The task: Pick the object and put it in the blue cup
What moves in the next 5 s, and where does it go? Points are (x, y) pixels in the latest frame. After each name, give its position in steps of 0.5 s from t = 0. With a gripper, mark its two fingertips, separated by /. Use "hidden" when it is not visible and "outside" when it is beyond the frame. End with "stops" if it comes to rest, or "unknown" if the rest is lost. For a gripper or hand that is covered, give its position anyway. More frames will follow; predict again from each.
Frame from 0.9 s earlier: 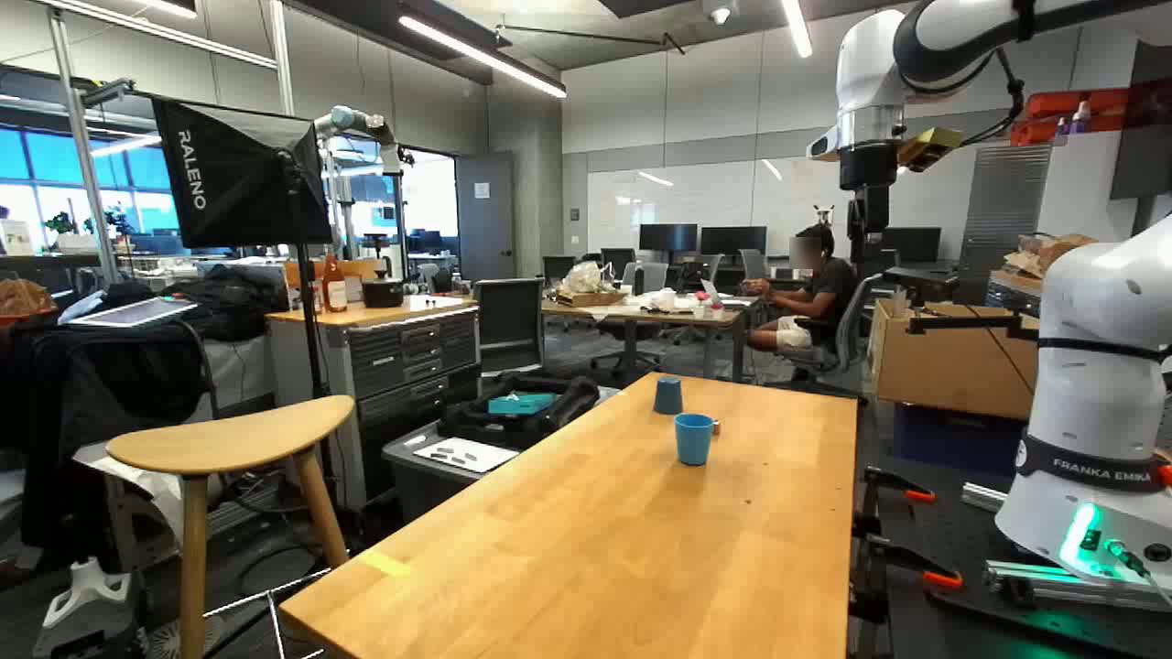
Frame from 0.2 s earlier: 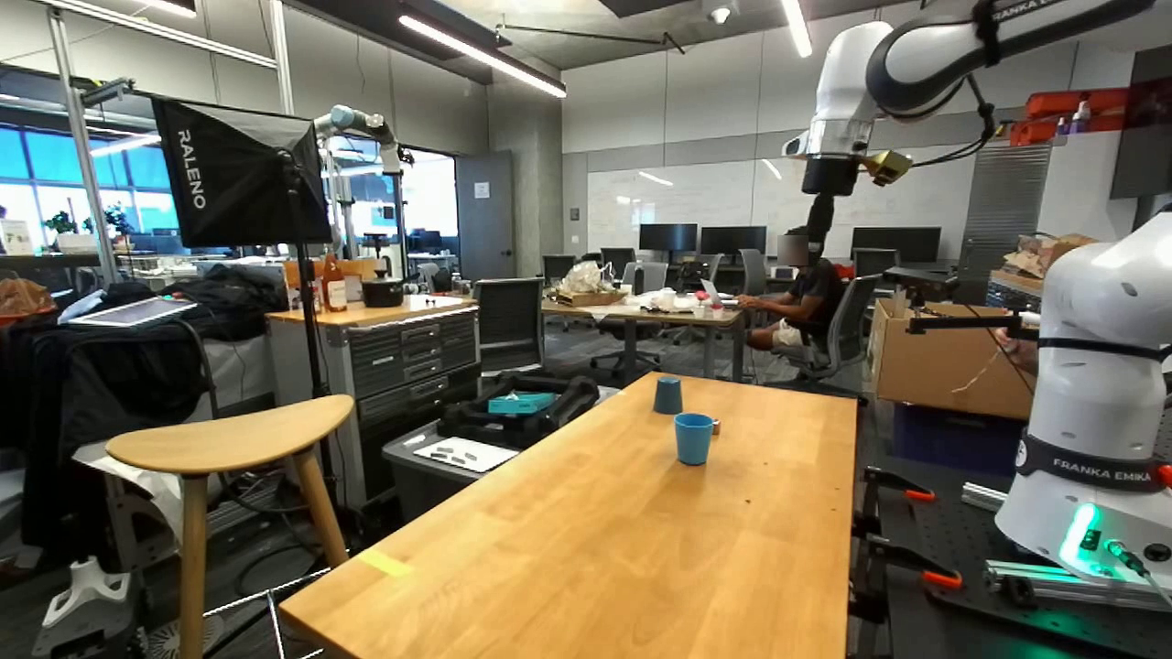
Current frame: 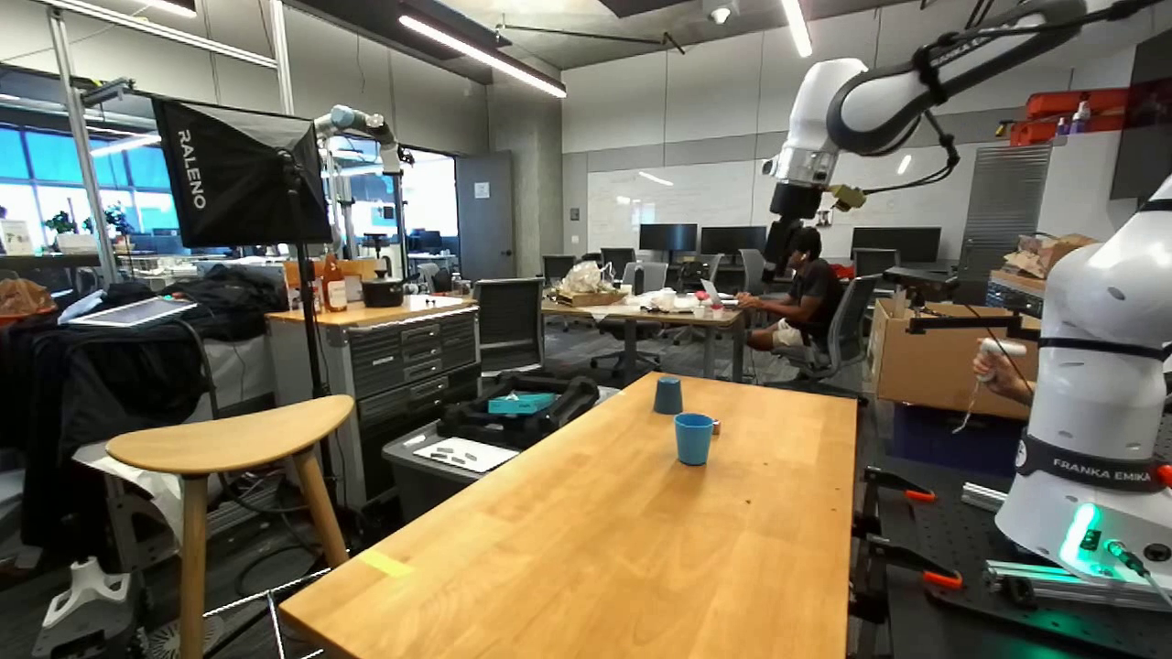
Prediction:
small dark block: (714, 428) (714, 428) (714, 428) (714, 428) (714, 428) (715, 429) (719, 430) (721, 418) (705, 405) (693, 399) (694, 416)
gripper: (779, 273)/(770, 280) (757, 341)/(738, 353) (725, 375)/(702, 389) (729, 396)/(705, 411) (735, 414)/(710, 429) (717, 426)/(703, 433) (721, 430)/(711, 433) (727, 422)/(718, 424) (709, 409)/(701, 410) (697, 403)/(689, 404) (699, 419)/(691, 421)

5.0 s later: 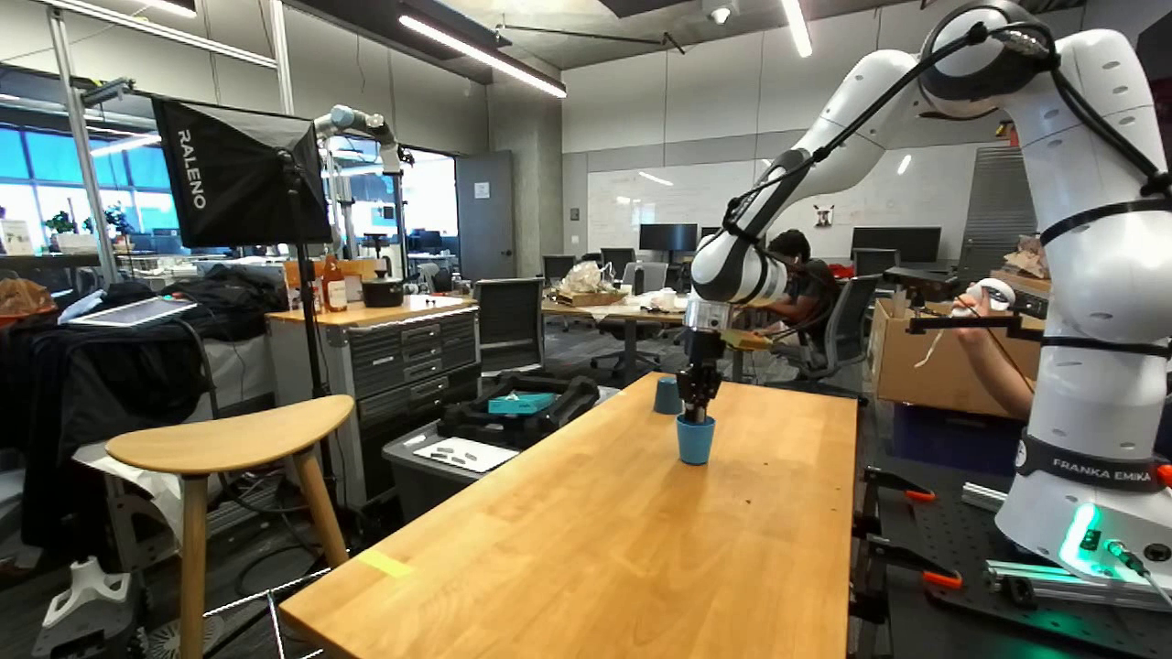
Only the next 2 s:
gripper: (699, 419)/(691, 421) (700, 422)/(683, 425) (692, 412)/(680, 414) (702, 374)/(694, 377) (762, 312)/(754, 325)

